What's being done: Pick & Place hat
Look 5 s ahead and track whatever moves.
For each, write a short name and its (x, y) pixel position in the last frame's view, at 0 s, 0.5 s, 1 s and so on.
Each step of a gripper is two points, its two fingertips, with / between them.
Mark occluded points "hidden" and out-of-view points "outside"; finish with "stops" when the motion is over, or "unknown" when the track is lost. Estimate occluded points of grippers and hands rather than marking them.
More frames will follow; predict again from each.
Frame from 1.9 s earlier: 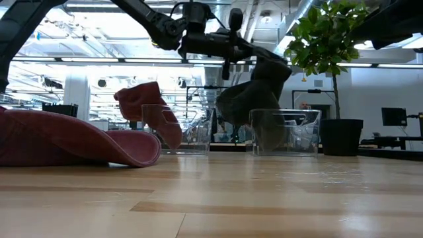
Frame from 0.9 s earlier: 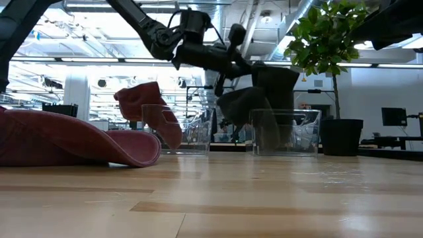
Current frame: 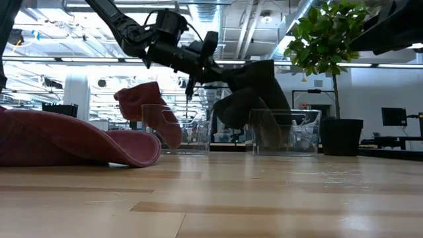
robot's left gripper: (229, 77)/(229, 77) (228, 81)/(229, 80) (230, 82)/(234, 77) (228, 84)/(234, 77) (226, 74)/(232, 67) (213, 65)/(217, 58) (201, 29)/(200, 15) (176, 22)/(169, 3) (125, 81)/(107, 71) (95, 95)/(64, 84) (84, 127)/(53, 122)
robot's right gripper: (351, 49)/(351, 49) (343, 54)/(343, 54) (343, 54)/(343, 54) (343, 54)/(343, 54) (343, 54)/(343, 54) (343, 54)/(343, 54) (343, 54)/(343, 54) (343, 53)/(343, 53) (342, 49)/(342, 49) (335, 49)/(335, 49) (330, 51)/(330, 51)

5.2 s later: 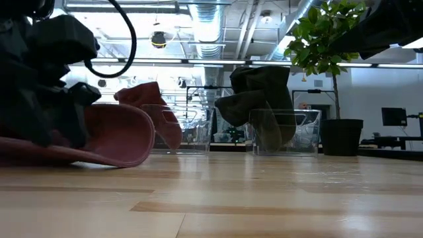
red baseball cap: (67, 139) (59, 141) (60, 140) (61, 139) (83, 123) (106, 107) (118, 96) (121, 93) (117, 92) (112, 91) (114, 89)
robot's left gripper: (80, 144)/(47, 144) (83, 144)/(52, 145) (85, 144)/(57, 145) (78, 141)/(74, 141) (101, 122)/(100, 122) (128, 86)/(127, 86) (139, 73)/(139, 73) (139, 67)/(138, 68) (138, 66)/(137, 66) (125, 60)/(124, 60) (129, 60)/(128, 60)
robot's right gripper: (330, 50)/(330, 50) (330, 50)/(330, 50) (330, 50)/(330, 50) (329, 49)/(329, 49) (325, 33)/(325, 33) (314, 40)/(314, 40) (275, 57)/(275, 58) (236, 73)/(237, 85) (193, 71)/(198, 87) (193, 76)/(198, 90) (196, 88)/(201, 103)

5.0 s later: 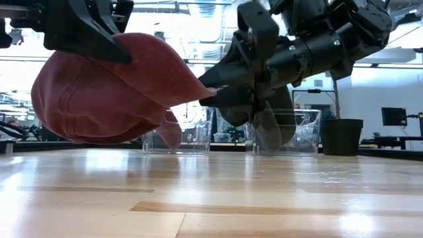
red baseball cap: (114, 89) (115, 89) (122, 93) (129, 97) (150, 88) (192, 57) hidden hidden hidden hidden hidden
robot's left gripper: (129, 60)/(128, 60) (129, 60)/(128, 60) (129, 60)/(127, 61) (130, 62)/(125, 62) (119, 76)/(112, 75) (110, 58)/(105, 57) (106, 51)/(101, 50) stops
robot's right gripper: (196, 88)/(201, 103) (196, 83)/(200, 100) (196, 89)/(197, 90) (199, 95)/(199, 95) (203, 103)/(203, 103) (246, 63)/(246, 63) outside outside outside outside outside

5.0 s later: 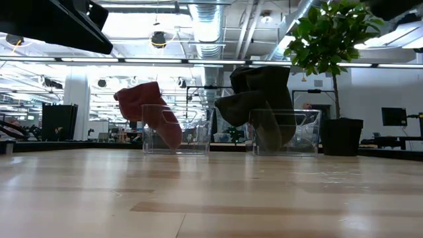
red baseball cap: hidden hidden hidden hidden hidden (203, 2) (185, 4) (167, 5) (154, 8) (144, 21) (143, 22)
robot's left gripper: (107, 50)/(101, 49) (110, 48)/(105, 47) outside outside outside outside outside outside outside (119, 8)/(116, 4) outside
robot's right gripper: outside outside outside outside (212, 3)/(212, 3) outside (210, 5)/(210, 5) (207, 14)/(207, 14) (205, 27)/(205, 28) (203, 45)/(203, 45) (209, 45)/(209, 45)

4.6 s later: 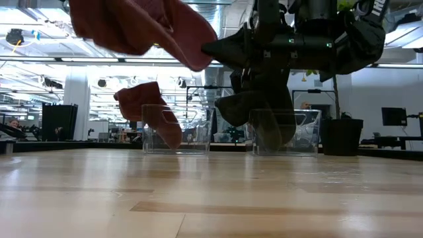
red baseball cap: (141, 24) (143, 22) (144, 19) (158, 22) (176, 26) hidden hidden (319, 1) (299, 0) (291, 0) (289, 0)
robot's left gripper: (118, 6)/(116, 3) outside (152, 24)/(151, 22) (139, 5)/(137, 3) outside outside outside outside outside outside outside
robot's right gripper: (203, 47)/(203, 47) (210, 38)/(210, 38) (207, 28)/(207, 28) (210, 41)/(210, 41) (241, 28)/(242, 28) outside outside outside (320, 2)/(320, 2) stops

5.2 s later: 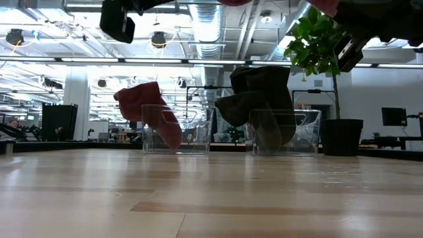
red baseball cap: (288, 0) (292, 0) (294, 0) (290, 1) (282, 4) (270, 9) (181, 40) (190, 32) (179, 24) (177, 37) (180, 49)
robot's left gripper: outside outside outside outside outside outside outside outside outside outside/(169, 0) (174, 23)/(175, 24)
robot's right gripper: (320, 4)/(320, 4) (322, 2)/(322, 2) (322, 2)/(322, 2) (322, 2)/(322, 3) (315, 6)/(313, 10) (316, 12)/(311, 21) (317, 26)/(306, 48) (318, 33)/(307, 57) (316, 36)/(306, 58) stops

